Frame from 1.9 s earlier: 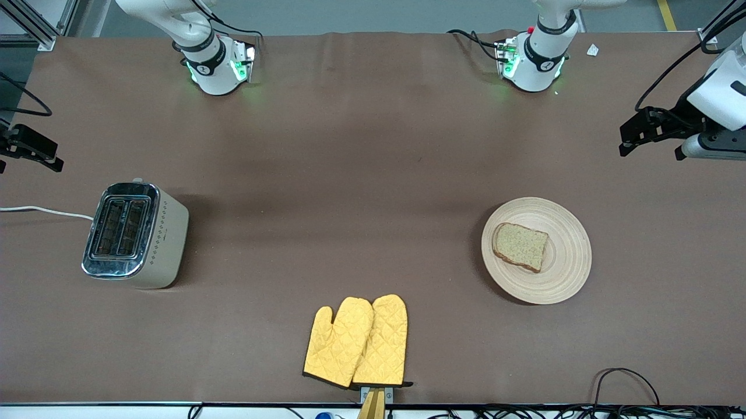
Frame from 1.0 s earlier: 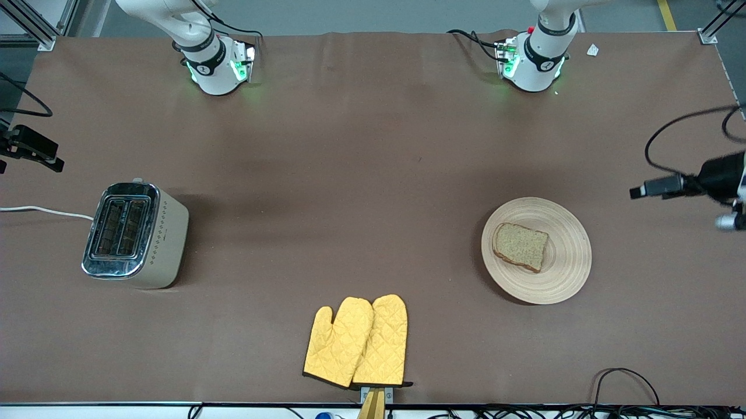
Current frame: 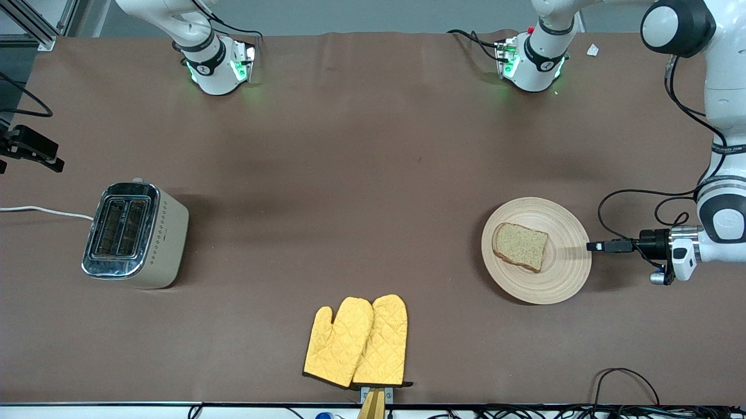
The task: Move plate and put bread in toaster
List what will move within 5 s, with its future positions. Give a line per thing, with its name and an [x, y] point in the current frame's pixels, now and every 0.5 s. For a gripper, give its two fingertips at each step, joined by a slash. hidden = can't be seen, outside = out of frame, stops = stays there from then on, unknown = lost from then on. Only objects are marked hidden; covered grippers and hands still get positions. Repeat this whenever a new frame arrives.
round wooden plate: [536, 250] [536, 250] [531, 252] [503, 242] [399, 246] [320, 230] [291, 225] stops
slice of bread: [520, 247] [520, 247] [512, 252] [484, 242] [383, 245] [305, 232] [277, 225] stops
robot's left gripper: [588, 247]/[597, 245] [583, 252]/[589, 252] [579, 254]/[579, 255] [555, 246]/[556, 247] [449, 253]/[450, 254] [353, 232]/[355, 232] [333, 223]/[336, 223] [384, 247]/[401, 253] [487, 256]/[511, 268] [563, 224]/[602, 243] [597, 162]/[648, 174]
robot's right gripper: [7, 169]/[61, 168] [7, 169]/[61, 168] [7, 169]/[61, 168] [7, 169]/[61, 168] [17, 169]/[69, 167] [95, 212]/[137, 211] [171, 247]/[206, 249] [219, 230]/[250, 232] [225, 212]/[253, 218] [247, 205]/[274, 214] [246, 209]/[266, 217]

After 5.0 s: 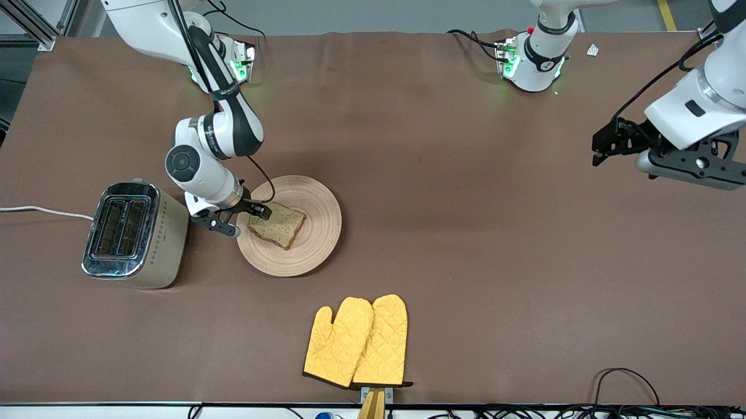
slice of bread: [276, 223] [276, 223] [276, 223] [278, 224] [281, 225] [282, 225] [277, 219] [232, 219] [167, 221] [128, 225] [119, 228]
robot's left gripper: [597, 162]/[649, 173] [622, 156]/[675, 161] [624, 147]/[675, 148] stops
robot's right gripper: [246, 209]/[266, 217] [246, 212]/[265, 219] [245, 211]/[264, 218] [250, 214]/[264, 219] [254, 215]/[266, 219] [260, 217]/[261, 217] [260, 209]/[261, 209] [203, 212]/[204, 212] [118, 213]/[120, 213] [88, 217]/[90, 217] [74, 219]/[76, 219]

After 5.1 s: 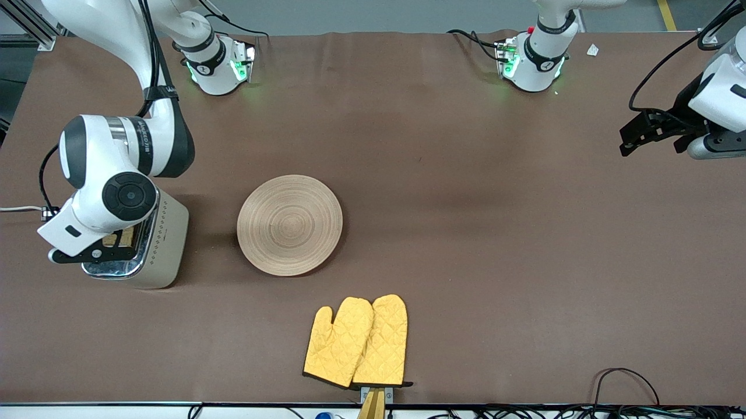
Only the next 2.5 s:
robot's right gripper: [73, 219]/[75, 219] [77, 233]/[80, 233] [81, 244]/[95, 243] [79, 232]/[129, 234] [63, 205]/[116, 214] [12, 159]/[57, 167]

